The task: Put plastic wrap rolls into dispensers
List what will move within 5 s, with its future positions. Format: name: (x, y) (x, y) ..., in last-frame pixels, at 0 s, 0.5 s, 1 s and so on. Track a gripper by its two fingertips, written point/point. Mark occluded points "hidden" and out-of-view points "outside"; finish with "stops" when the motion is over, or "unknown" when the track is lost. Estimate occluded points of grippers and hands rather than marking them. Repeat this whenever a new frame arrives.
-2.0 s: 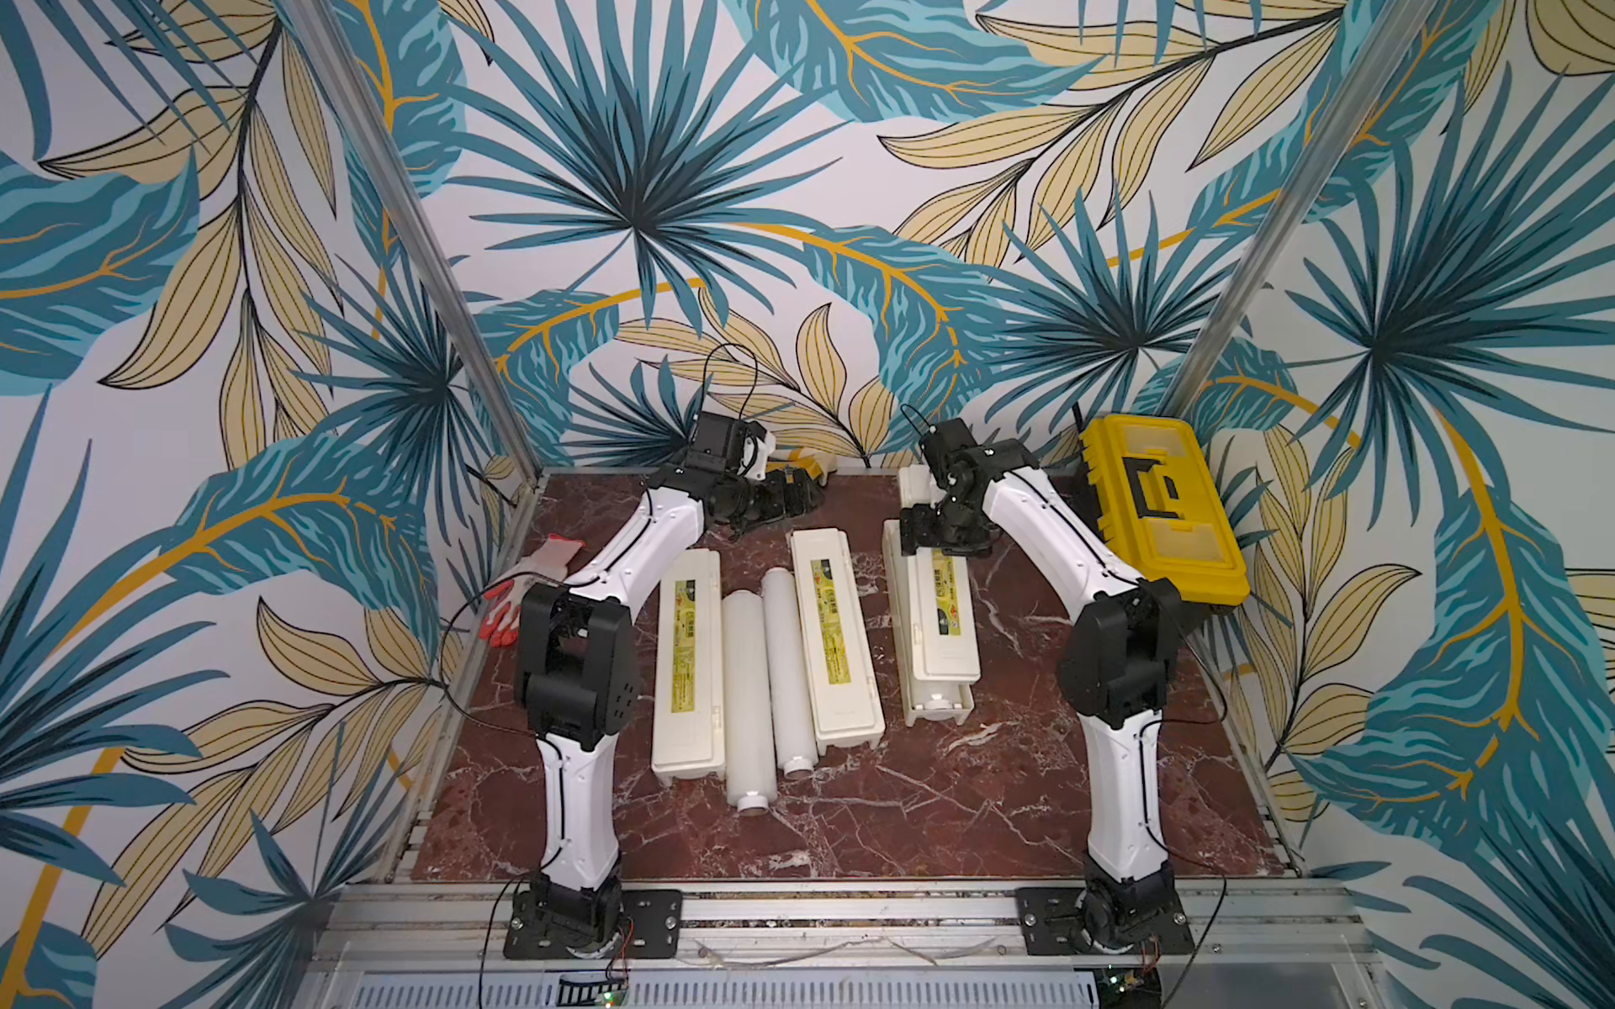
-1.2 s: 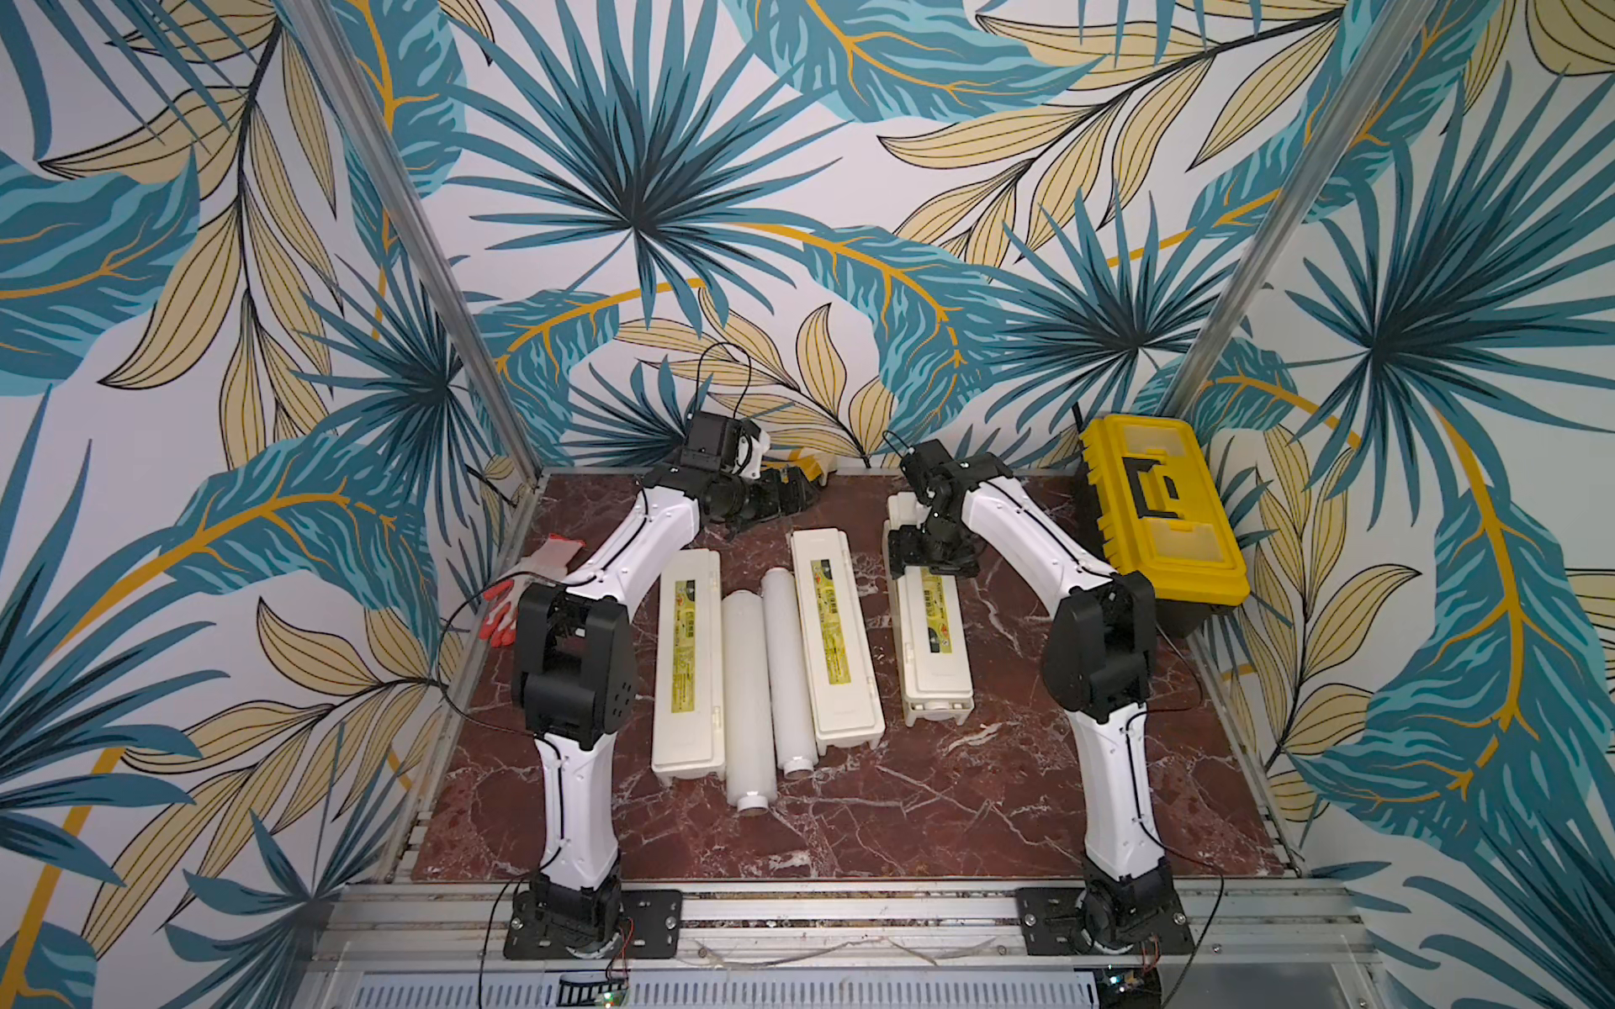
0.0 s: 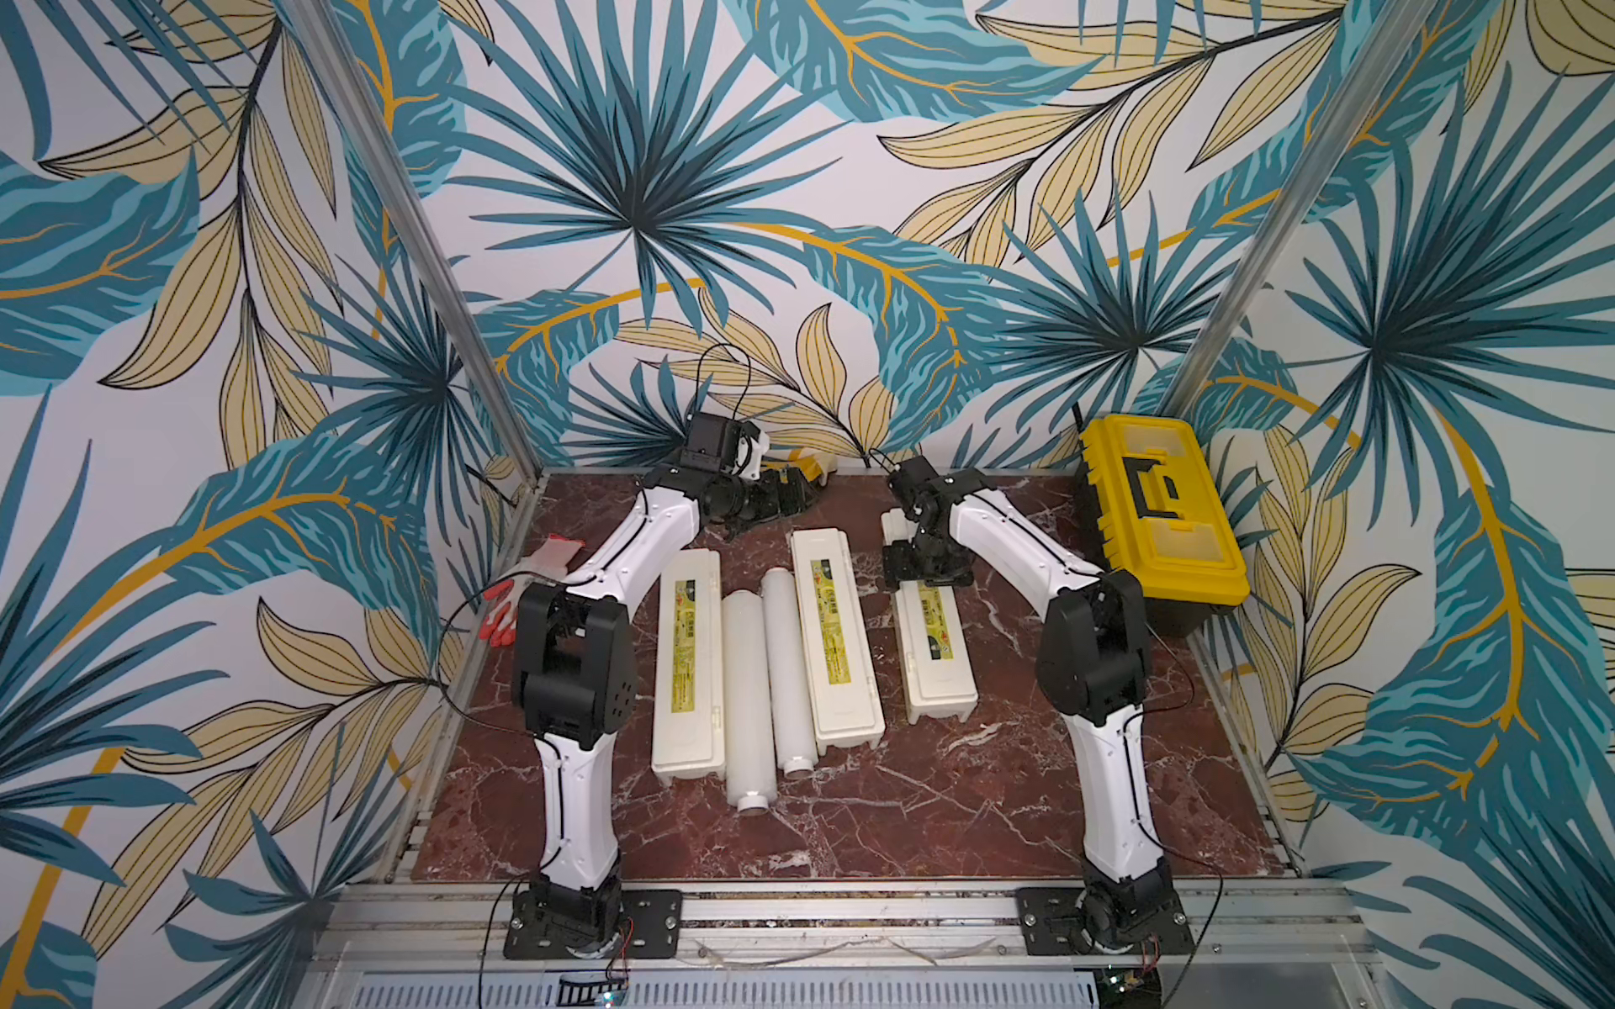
robot's left gripper: (770, 513)/(816, 498) (772, 517)/(819, 501) (799, 528)/(847, 515) (809, 542)/(858, 529) (817, 546)/(867, 534) (827, 558)/(878, 546) (862, 578)/(915, 568) (878, 601)/(928, 589) (889, 612)/(931, 599) stops
robot's right gripper: (895, 588)/(946, 586) (891, 585)/(949, 582) (898, 581)/(956, 578) (897, 577)/(954, 574) (900, 564)/(956, 561) (903, 537)/(959, 535) (956, 579)/(1000, 590) (944, 638)/(976, 654) (952, 652)/(966, 665) (949, 659)/(971, 682) (944, 666)/(956, 682)

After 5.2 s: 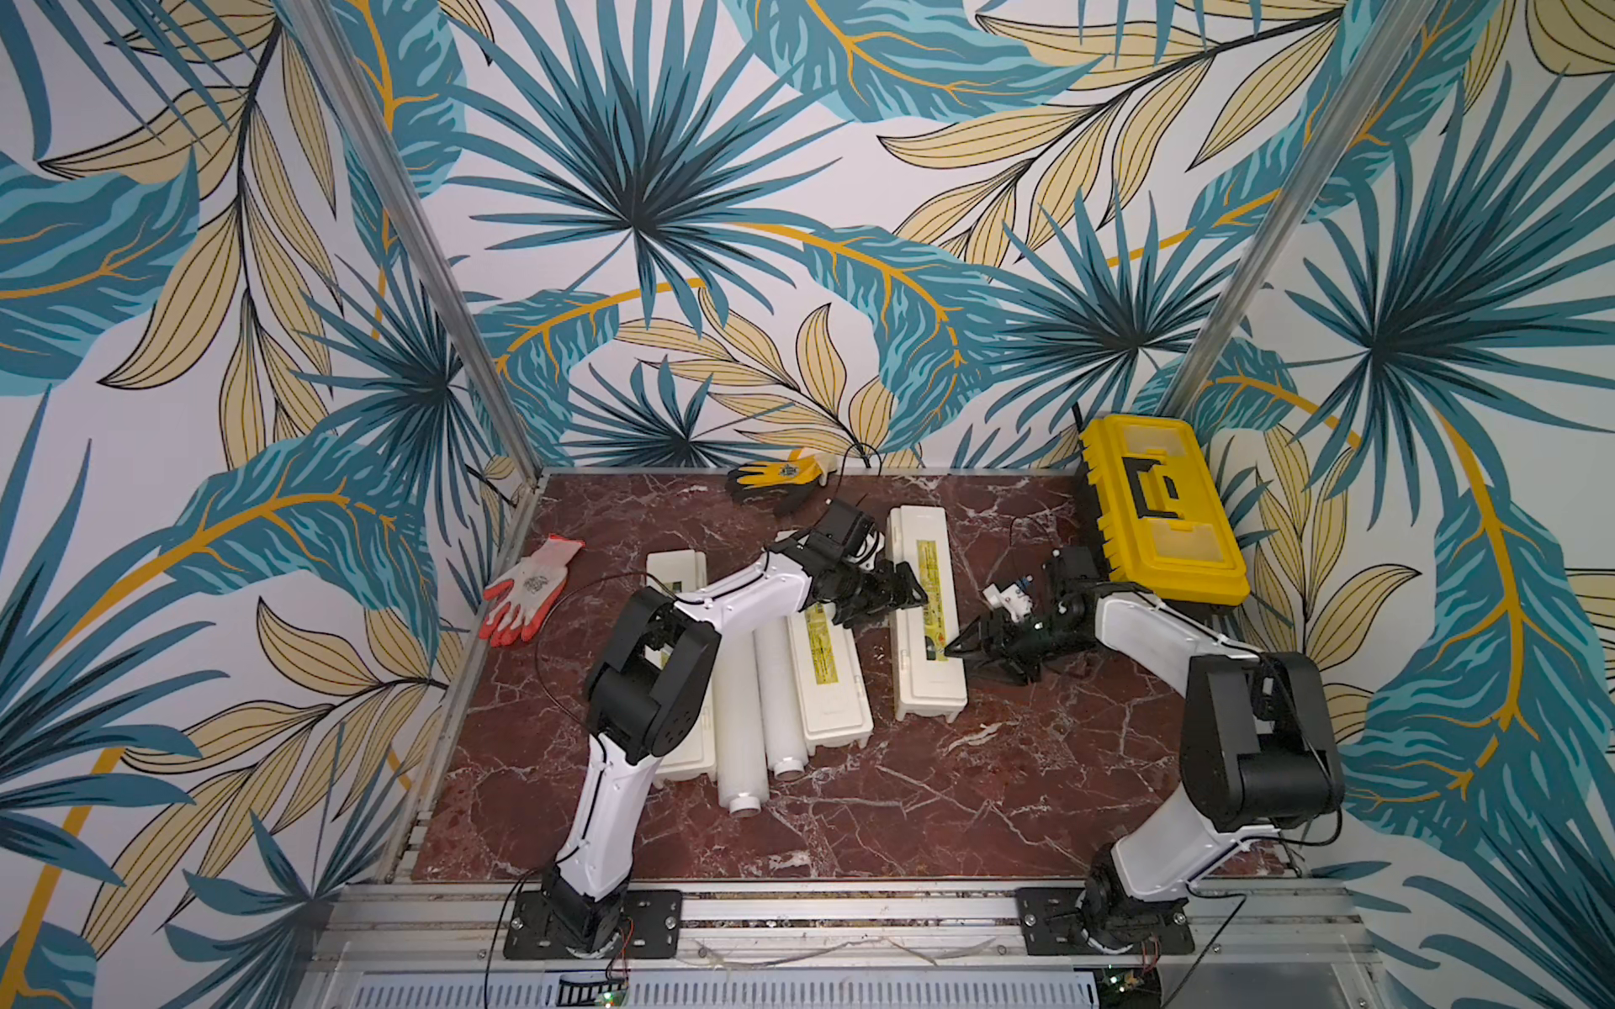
robot's left gripper: (883, 614)/(923, 598) (875, 574)/(916, 561) (882, 565)/(921, 549) (889, 552)/(910, 542) (890, 554)/(918, 542) (879, 540)/(922, 533) (903, 550)/(954, 552) (898, 577)/(951, 585) (890, 597)/(940, 609) stops
robot's right gripper: (947, 652)/(968, 671) (945, 545)/(973, 567) (926, 534)/(942, 551) (923, 543)/(935, 555) (926, 555)/(957, 571) (959, 555)/(1002, 572) (959, 631)/(998, 651) (943, 626)/(980, 649) (968, 615)/(1008, 639) (973, 615)/(1010, 638) (964, 575)/(974, 582)

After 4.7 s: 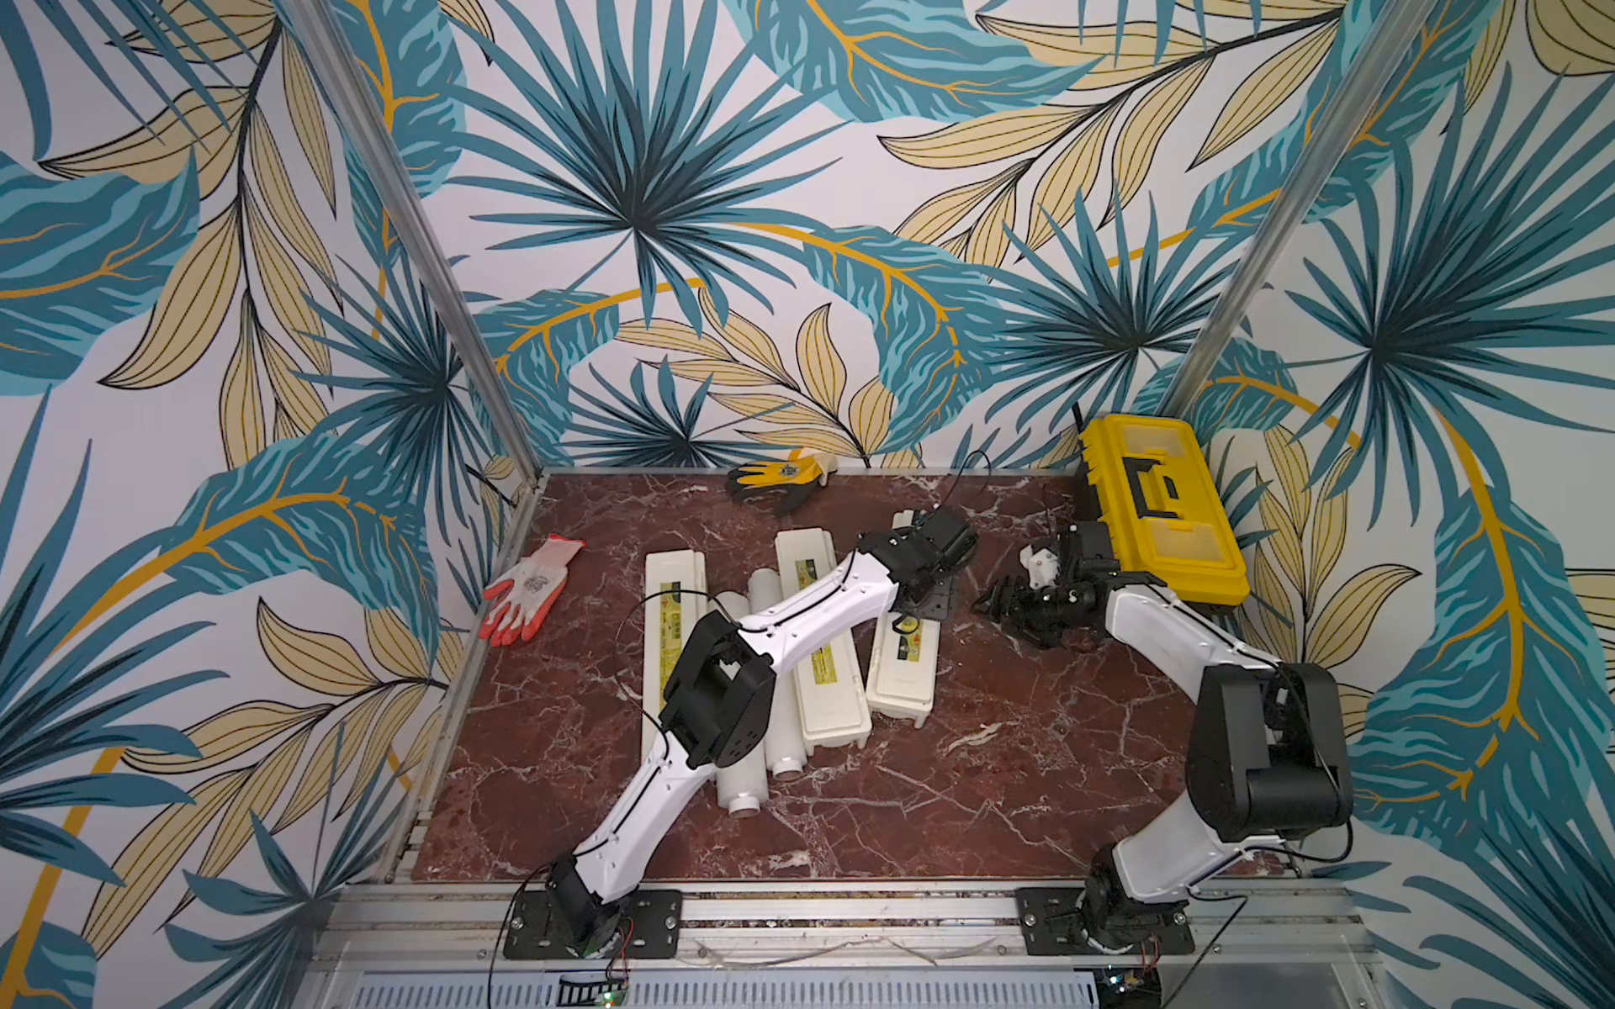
cream dispenser lid with yellow label: (908, 610) (911, 603) (907, 599) (886, 585) (865, 593) (874, 592) (917, 589) (960, 586) (972, 584) stops
cream dispenser base: (908, 621) (908, 618) (908, 618) (909, 618) (912, 618) (922, 616) (968, 608) (1013, 600) (1025, 596) stops
white plastic wrap roll: hidden hidden hidden (912, 613) (913, 613) (922, 611) (966, 603) (1011, 594) (1023, 593) stops
robot's left gripper: (895, 597)/(941, 604) (896, 597)/(942, 597) (890, 596)/(946, 595) (832, 515)/(899, 518) (793, 542)/(856, 542) (785, 544)/(845, 543) (780, 545)/(841, 544) (772, 542)/(832, 539) (751, 555)/(810, 546) (688, 558)/(746, 537) (679, 581)/(734, 558)
robot's right gripper: (972, 609)/(1001, 627) (957, 568)/(965, 575) (928, 566)/(934, 571) (888, 544)/(898, 551) (923, 569)/(952, 577) (931, 591)/(954, 596) (962, 586)/(976, 587) (1019, 570)/(1034, 569) (1027, 559)/(1074, 557) (877, 568)/(938, 562) (789, 602)/(848, 592)

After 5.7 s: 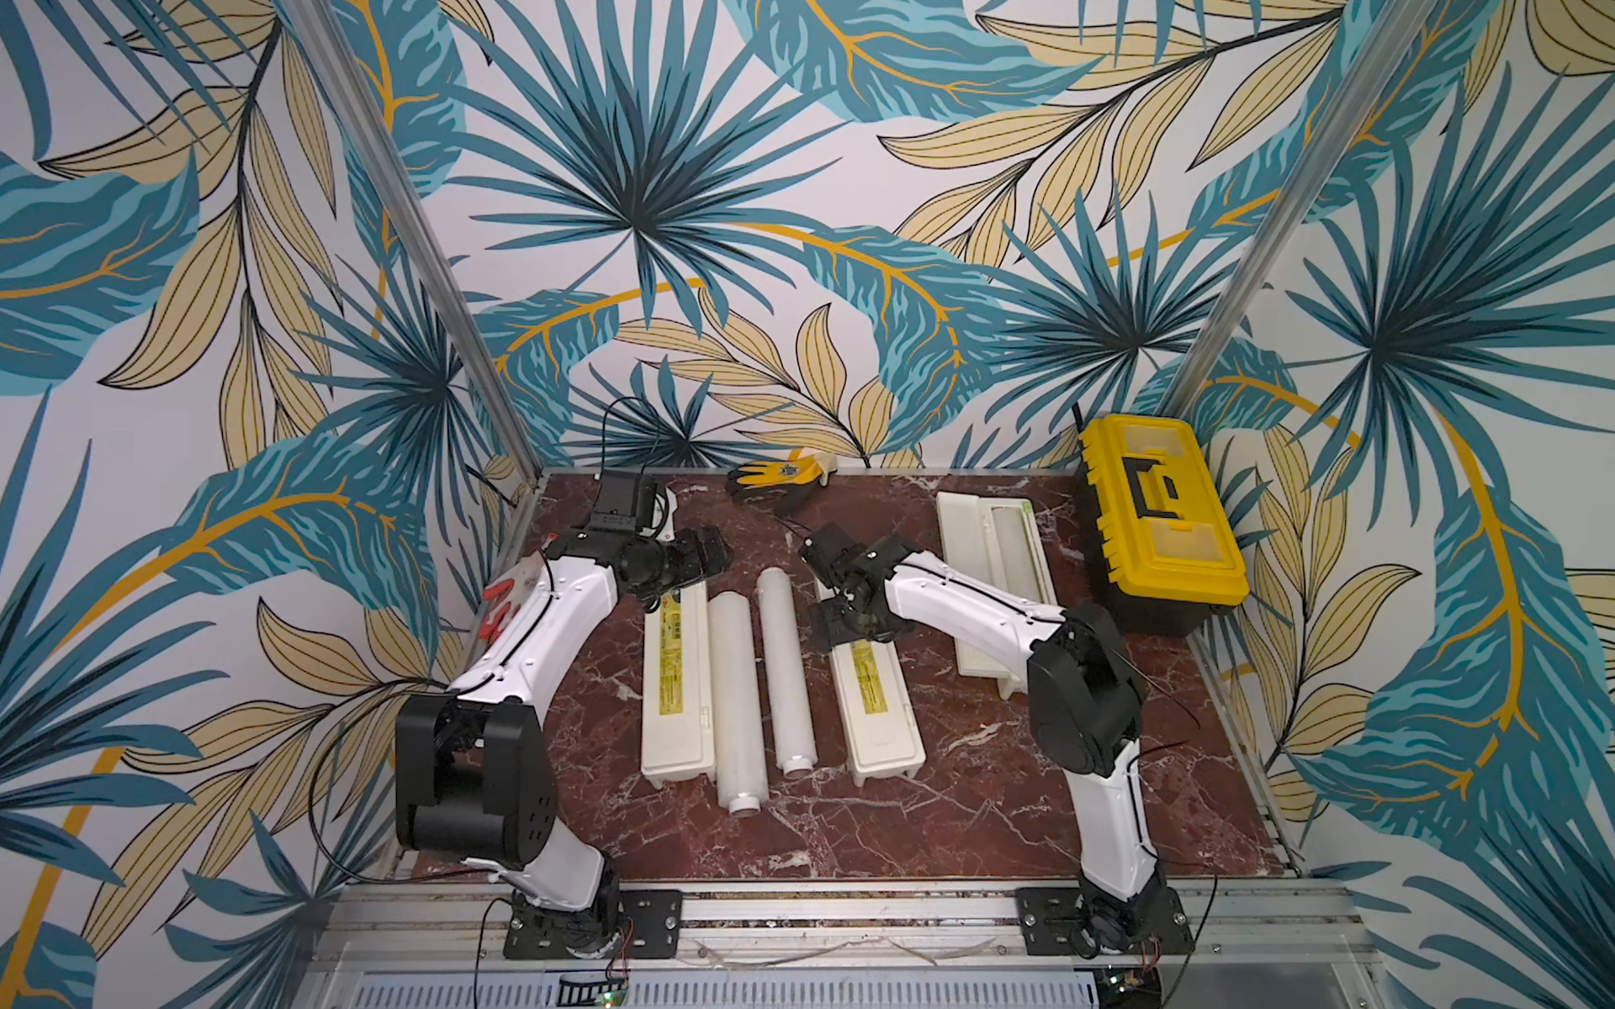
cream dispenser lid with yellow label: (868, 663) (874, 669) (878, 674) (880, 671) (887, 659) (881, 638) (877, 626) (874, 626) stops
cream dispenser base: (868, 674) (874, 679) (878, 684) (880, 682) (886, 669) (877, 648) (869, 635) (866, 633) (868, 633) (850, 631) (853, 628)
robot's left gripper: (677, 577)/(731, 555) (682, 576)/(734, 554) (682, 576)/(735, 555) (690, 578)/(740, 556) (714, 566)/(758, 544) (755, 540)/(789, 525) (791, 535)/(814, 528) (830, 537)/(844, 539) (847, 543)/(860, 545) (857, 530)/(868, 532) (861, 532)/(875, 531)
robot's right gripper: (828, 638)/(887, 624) (835, 608)/(895, 594) (829, 619)/(887, 608) (832, 619)/(884, 609) (845, 601)/(897, 595) (864, 567)/(907, 567) (857, 556)/(886, 556) stops

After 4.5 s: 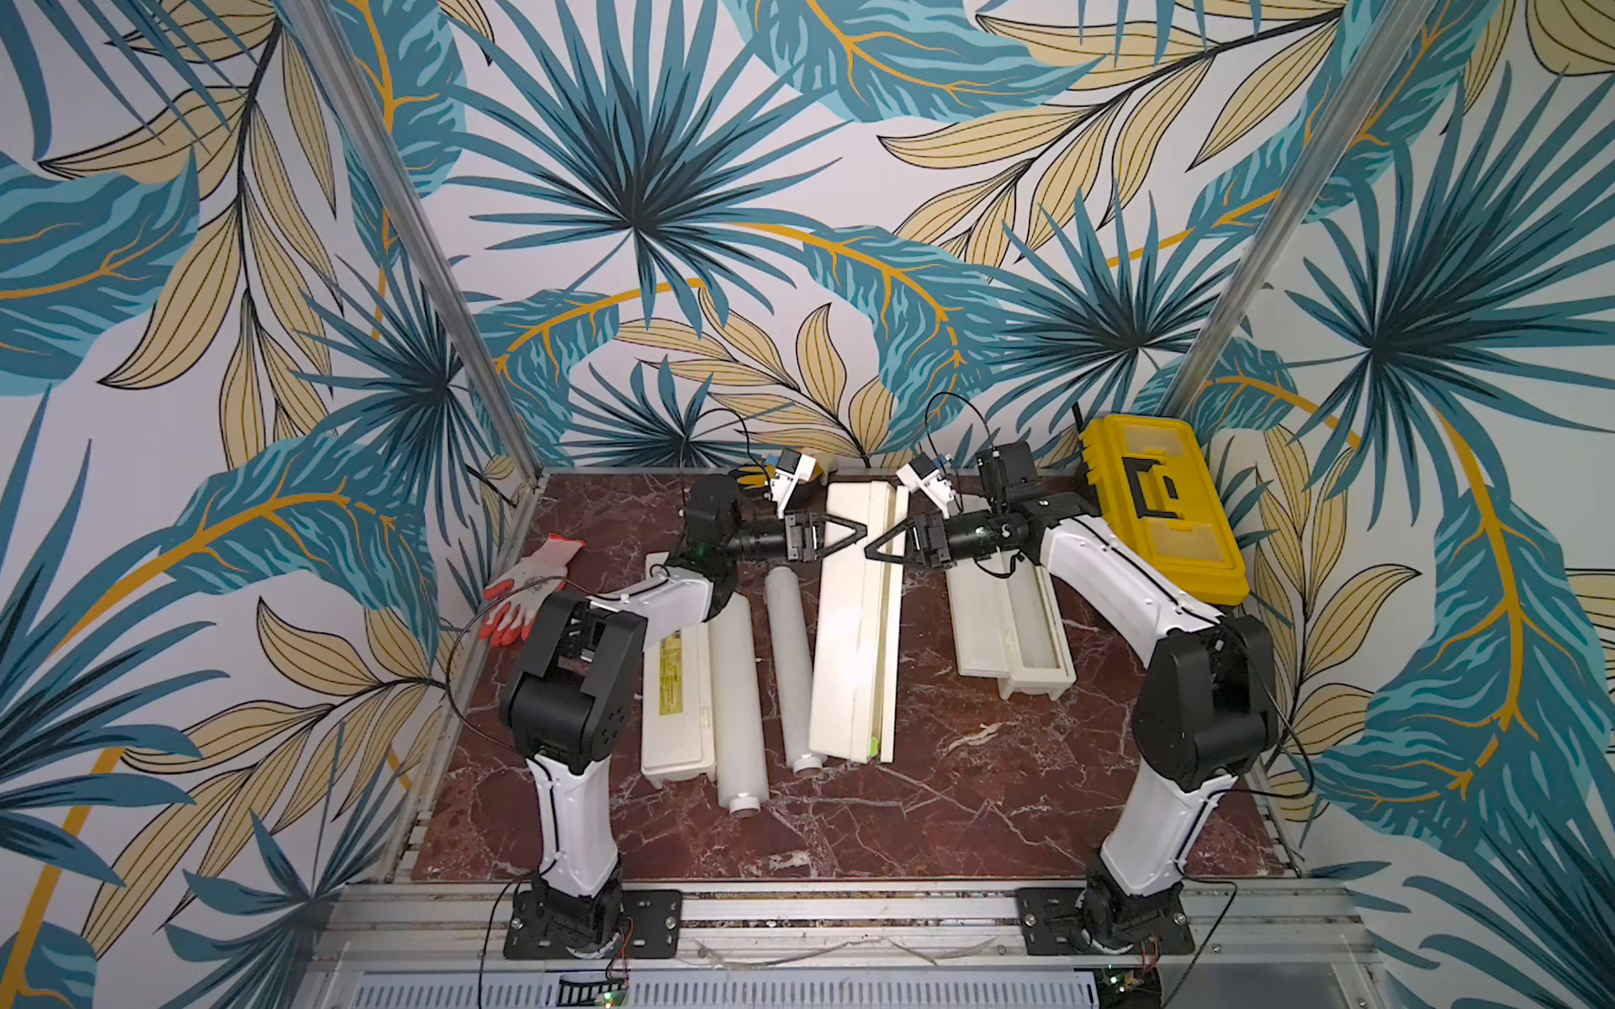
cream dispenser lid with yellow label: (974, 583) (974, 583) (974, 583) (974, 583) (974, 583) (976, 585) (972, 592) (958, 596) (957, 598) (946, 599) (934, 603)
cream dispenser base: (1027, 595) (1027, 595) (1027, 595) (1027, 595) (1027, 595) (1028, 595) (1026, 594) (1018, 593) (1015, 593) (1003, 594) (993, 598)
cream dispenser lid with yellow label: (863, 621) (865, 618) (879, 632) (893, 645) (914, 648) (929, 648) (923, 655) (917, 658) (918, 656) (917, 663) (908, 672)
cream dispenser base: (850, 631) (853, 628) (855, 648) (857, 668) (854, 680) (850, 684) stops
robot's left gripper: (857, 530)/(868, 532) (861, 532)/(875, 531) (858, 554)/(888, 549) (847, 588)/(887, 575) (831, 618)/(870, 610) (814, 615)/(849, 605) (794, 577)/(846, 563) (751, 626)/(802, 609) (751, 648)/(803, 627) stops
robot's right gripper: (864, 552)/(877, 557) (866, 551)/(881, 557) (869, 568)/(891, 577) (866, 591)/(899, 606) (875, 578)/(914, 590) (908, 581)/(957, 590) (905, 596)/(954, 605) (893, 599)/(940, 608) (894, 603)/(941, 610) (886, 606)/(935, 609) (885, 614)/(935, 616)

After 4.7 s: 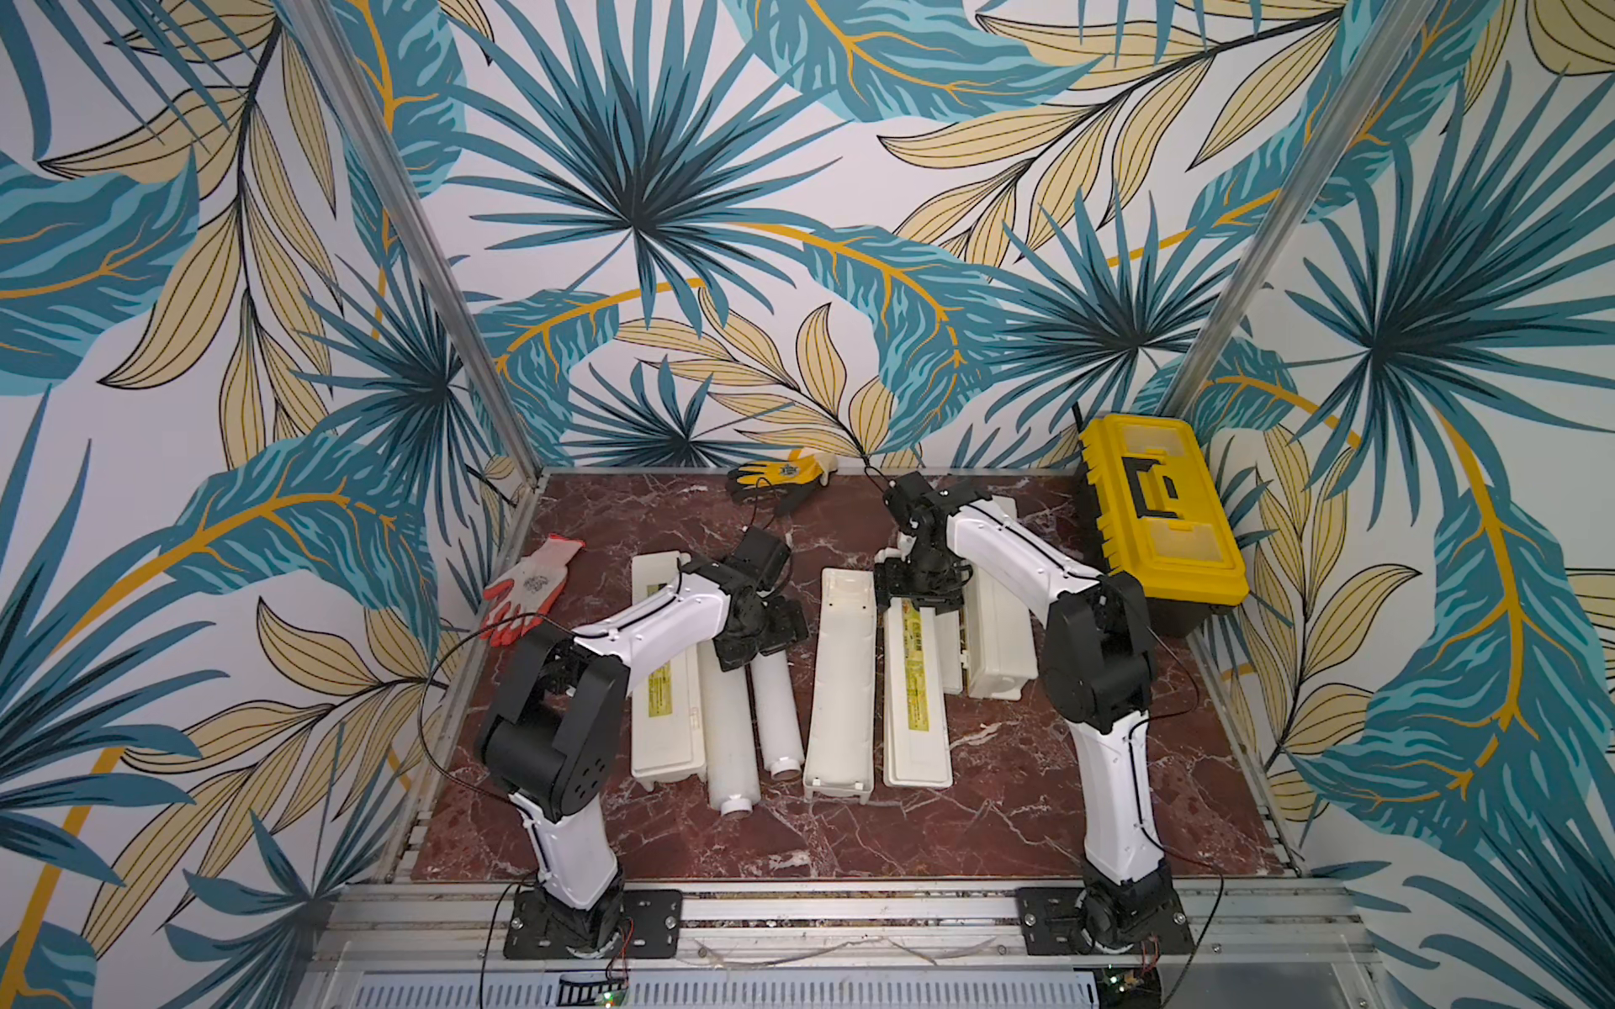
cream dispenser lid with yellow label: (913, 668) (903, 676) (891, 681) stops
white plastic wrap roll: (772, 671) (771, 671) (765, 672) (758, 674) (757, 674) (757, 674) (757, 676) (751, 680) (794, 661) (820, 657) (825, 668)
robot's left gripper: (748, 658)/(800, 638) (741, 656)/(793, 637) (738, 656)/(790, 637) (733, 660)/(785, 640) (733, 660)/(785, 641) (732, 660)/(781, 643) (736, 671)/(777, 660) (731, 675)/(766, 669) (771, 620)/(809, 617) (806, 646)/(842, 644) (809, 659)/(845, 658)
robot's right gripper: (882, 611)/(931, 612) (876, 617)/(926, 619) (861, 622)/(910, 624) (852, 623)/(910, 623) (883, 595)/(944, 586) (919, 590)/(980, 582) (922, 594)/(982, 588) (915, 585)/(975, 581) (910, 587)/(970, 585) (936, 583)/(997, 586) (936, 590)/(996, 592)

